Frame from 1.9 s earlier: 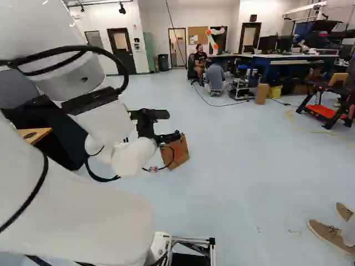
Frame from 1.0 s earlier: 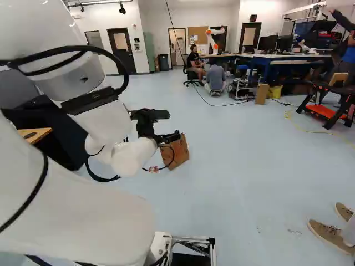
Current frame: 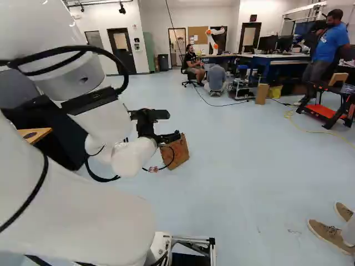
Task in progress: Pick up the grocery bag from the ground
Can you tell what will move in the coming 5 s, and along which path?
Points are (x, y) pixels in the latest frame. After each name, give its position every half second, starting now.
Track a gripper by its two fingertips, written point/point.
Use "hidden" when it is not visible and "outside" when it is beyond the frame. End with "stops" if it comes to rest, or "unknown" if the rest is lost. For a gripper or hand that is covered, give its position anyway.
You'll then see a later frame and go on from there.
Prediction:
brown paper grocery bag: (174, 151) (174, 151) (174, 151) (173, 155) (170, 164) (169, 175) (169, 188) (173, 199) (173, 203) stops
robot's right gripper: (153, 131)/(178, 132) (153, 131)/(178, 132) (153, 131)/(178, 132) (153, 131)/(178, 132) (153, 131)/(178, 132) (153, 131)/(178, 132) (153, 131)/(178, 132) (153, 131)/(178, 132) (154, 131)/(178, 132) (156, 144)/(179, 144) (158, 157)/(180, 158)

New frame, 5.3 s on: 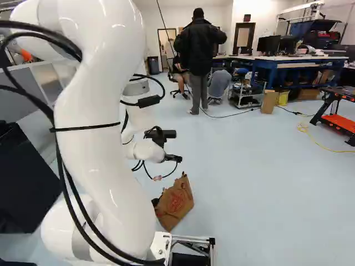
brown paper grocery bag: (173, 203) (173, 203) (173, 203) (173, 203) (173, 203) (173, 203) (173, 203) (172, 202) (169, 196) (169, 190) (168, 183)
robot's right gripper: (159, 160)/(180, 161) (161, 163)/(181, 164) (164, 166)/(181, 169) (164, 174)/(180, 179) (165, 185)/(179, 192) (164, 189)/(179, 196) (167, 191)/(176, 196) (171, 193)/(172, 193) (171, 187)/(171, 188) (170, 181)/(170, 181) (169, 174)/(169, 175)

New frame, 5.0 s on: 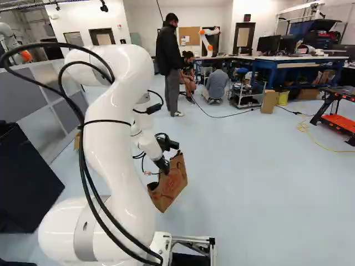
brown paper grocery bag: (168, 183) (169, 172) (170, 161) (170, 150) (170, 146) (170, 146) (173, 146) stops
robot's right gripper: (169, 174)/(169, 175) (168, 167)/(168, 167) (169, 154)/(170, 155) (170, 142)/(171, 142) (169, 135)/(170, 135) (170, 135)/(170, 135) (171, 134)/(172, 134) (171, 132)/(172, 132) (169, 131)/(170, 131) (167, 131)/(168, 131) (166, 131)/(167, 131)

